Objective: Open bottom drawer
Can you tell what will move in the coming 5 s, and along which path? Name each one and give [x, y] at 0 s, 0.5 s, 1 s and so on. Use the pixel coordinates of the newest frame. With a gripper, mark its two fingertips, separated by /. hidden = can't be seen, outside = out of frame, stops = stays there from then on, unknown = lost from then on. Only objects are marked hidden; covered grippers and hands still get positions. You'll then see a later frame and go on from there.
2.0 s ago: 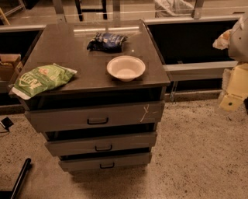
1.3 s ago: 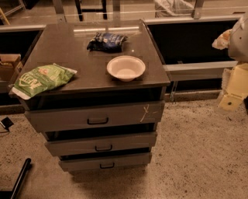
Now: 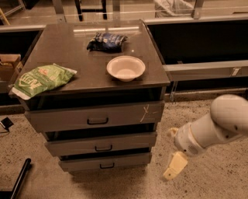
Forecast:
robot gripper with yellow fingers: [168, 133]/[164, 180] [166, 136]/[163, 182] [163, 139]/[161, 182] [158, 154]/[155, 192] [152, 170]/[152, 197] [150, 175]/[152, 197] [145, 171]/[146, 197] [141, 160]/[137, 191] [140, 155]/[135, 187] [140, 152]/[136, 184] [140, 149]/[136, 181]

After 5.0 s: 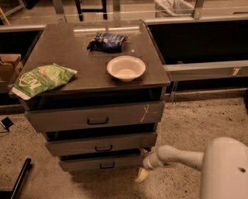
grey bottom drawer with black handle: [105, 161] [105, 161] [105, 161] [105, 162] [105, 162] [105, 164] [105, 168] [105, 169] stops
robot gripper with yellow fingers: [140, 149]/[136, 181] [140, 149]/[138, 181] [139, 150]/[138, 181] [138, 151]/[137, 176] [137, 153]/[137, 171] [136, 156]/[136, 170] [135, 163]/[136, 175] [137, 153]/[137, 180] [138, 151]/[138, 183] [137, 156]/[138, 187] [137, 165]/[139, 193]

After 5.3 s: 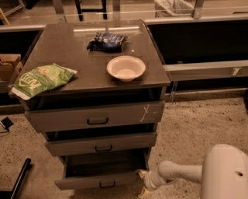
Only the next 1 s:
grey bottom drawer with black handle: [105, 171] [105, 176] [105, 180]
robot gripper with yellow fingers: [136, 171]/[139, 197] [136, 181]/[139, 197] [136, 190]/[141, 197]

